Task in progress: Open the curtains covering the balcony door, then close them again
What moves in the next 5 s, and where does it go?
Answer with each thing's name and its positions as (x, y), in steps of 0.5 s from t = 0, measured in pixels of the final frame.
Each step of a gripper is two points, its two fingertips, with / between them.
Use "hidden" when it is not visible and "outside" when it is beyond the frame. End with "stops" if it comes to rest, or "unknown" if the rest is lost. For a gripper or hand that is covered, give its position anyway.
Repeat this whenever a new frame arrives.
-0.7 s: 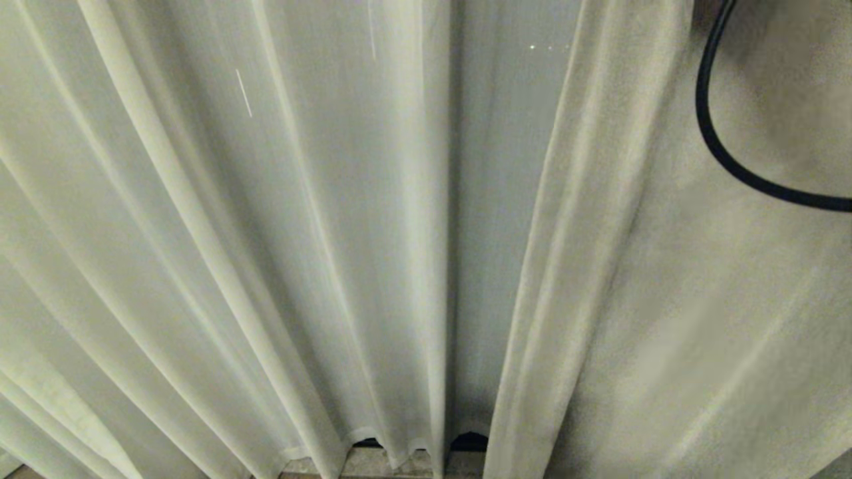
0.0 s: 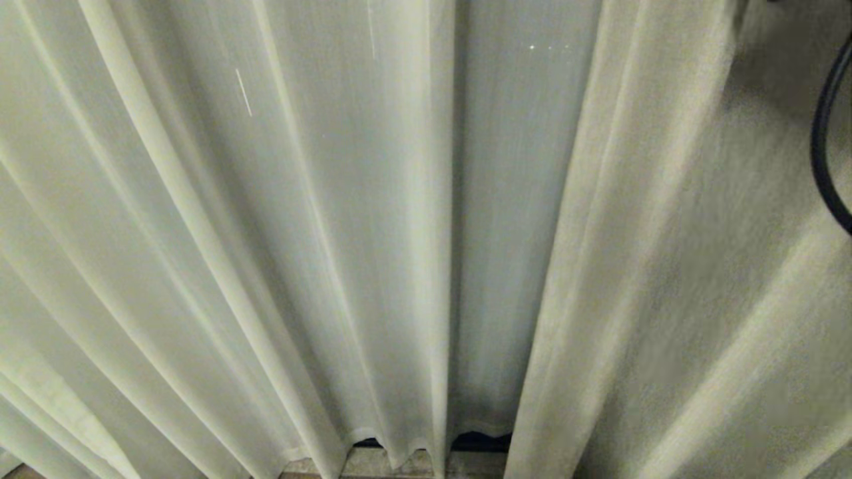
beige curtain panel: (706, 253) (659, 243) (612, 234) (566, 228) (522, 224) (495, 226) (468, 227) (444, 230) (436, 235) (435, 235) (443, 233)
beige curtain panel: hidden hidden hidden hidden hidden hidden hidden (18, 461) (30, 451) (43, 439) (56, 420)
right gripper: outside outside (779, 232)/(789, 261) (799, 327)/(809, 353) (816, 410)/(825, 434) outside outside outside outside outside outside

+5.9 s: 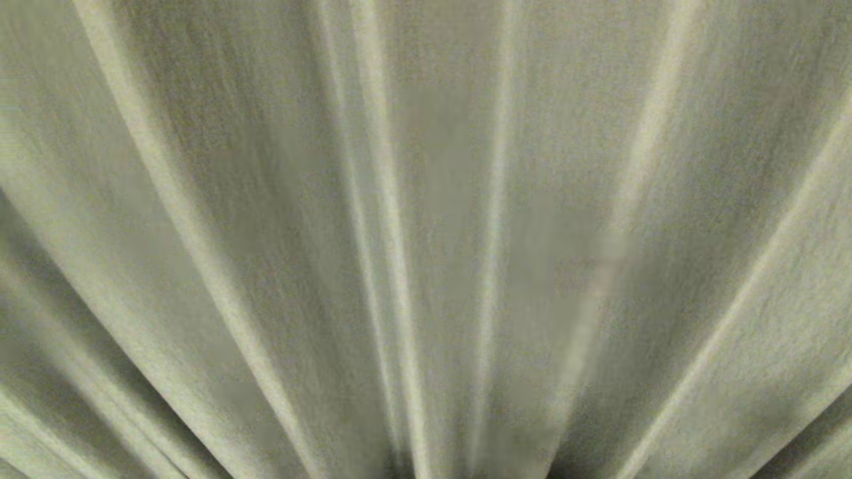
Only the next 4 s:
beige curtain panel: (455, 229) (497, 226) (523, 225) (540, 224) (581, 227) (623, 234) (636, 237) stops
beige curtain panel: (80, 386) (96, 334) (116, 290) (127, 275) (159, 257) (198, 245) (210, 242) stops

